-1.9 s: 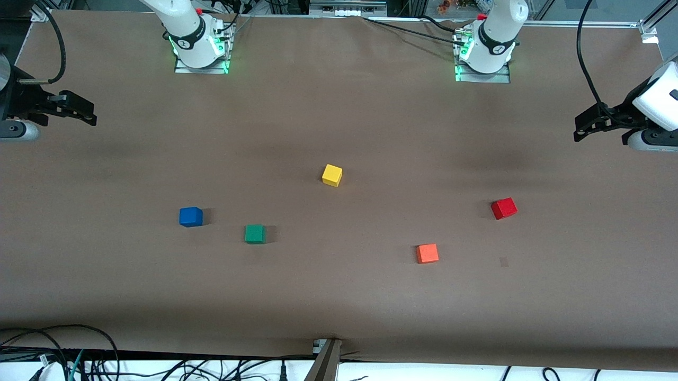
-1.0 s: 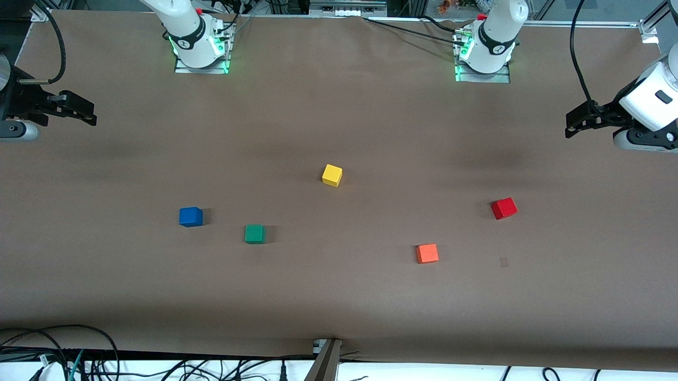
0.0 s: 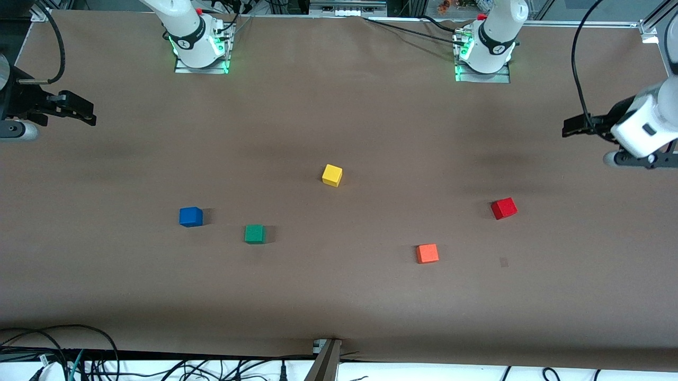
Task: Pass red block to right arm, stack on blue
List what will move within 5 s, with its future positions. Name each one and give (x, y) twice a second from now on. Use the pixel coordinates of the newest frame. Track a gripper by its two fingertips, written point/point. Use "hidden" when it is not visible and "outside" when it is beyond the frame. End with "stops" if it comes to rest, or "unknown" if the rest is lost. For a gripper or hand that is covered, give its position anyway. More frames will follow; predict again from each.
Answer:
red block: (504, 208) (504, 208) (504, 208) (504, 208) (504, 209) (491, 213) (458, 212) (413, 200) (367, 187) (343, 188) (332, 186)
robot's left gripper: (564, 133)/(603, 135) (546, 172)/(581, 167) (510, 200)/(540, 195) (492, 208)/(518, 202) (493, 207)/(509, 205) (487, 211)/(504, 210) (445, 204)/(461, 207) (407, 191)/(419, 201) (366, 174)/(373, 192) (342, 177)/(343, 197) (329, 177)/(331, 198)
robot's right gripper: (48, 122)/(93, 122) (48, 122)/(92, 122) (48, 125)/(92, 125) (60, 135)/(103, 135) (79, 144)/(120, 142) (134, 154)/(171, 148) (204, 169)/(230, 163) (269, 184)/(283, 185) (316, 188)/(324, 194) (321, 186)/(326, 192) (316, 183)/(317, 187)

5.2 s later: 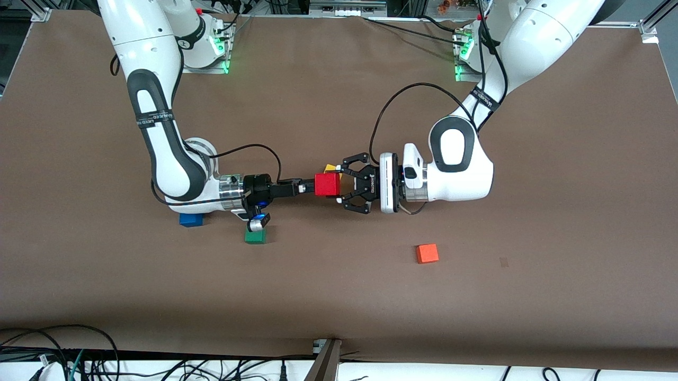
red block: (327, 185) (327, 183) (325, 181) (323, 182) (300, 189) (245, 201) (218, 208) (191, 216) (183, 217) stops
robot's left gripper: (327, 174)/(327, 196) (326, 174)/(327, 195) (323, 171)/(323, 192) (325, 165)/(325, 198) (341, 161)/(342, 198) (366, 155)/(374, 188) (422, 161)/(445, 185) (464, 163)/(499, 172) (510, 155)/(553, 157) (544, 147)/(586, 144) (543, 144)/(584, 141)
robot's right gripper: (318, 182)/(317, 186) (320, 181)/(317, 185) (327, 179)/(325, 182) (327, 179)/(325, 181) (310, 185)/(310, 186) (237, 203)/(247, 200) (175, 219)/(192, 214) (178, 216)/(196, 214) (171, 216)/(189, 215) stops

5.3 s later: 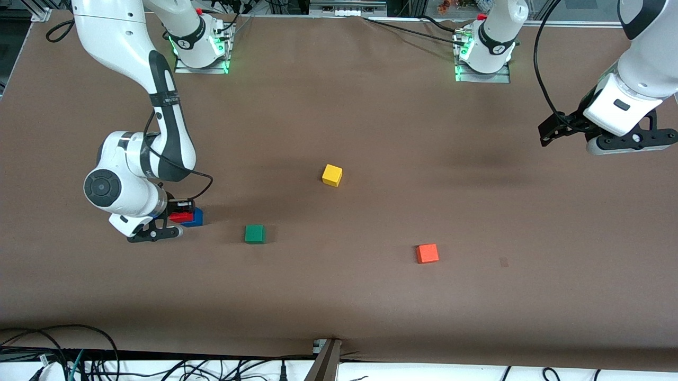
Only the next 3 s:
robot's right gripper: (171, 212)/(189, 210) (164, 214)/(193, 211) (147, 211)/(179, 206) (119, 187)/(154, 183) (86, 151)/(126, 148) (52, 106)/(95, 104) (56, 104)/(98, 101)

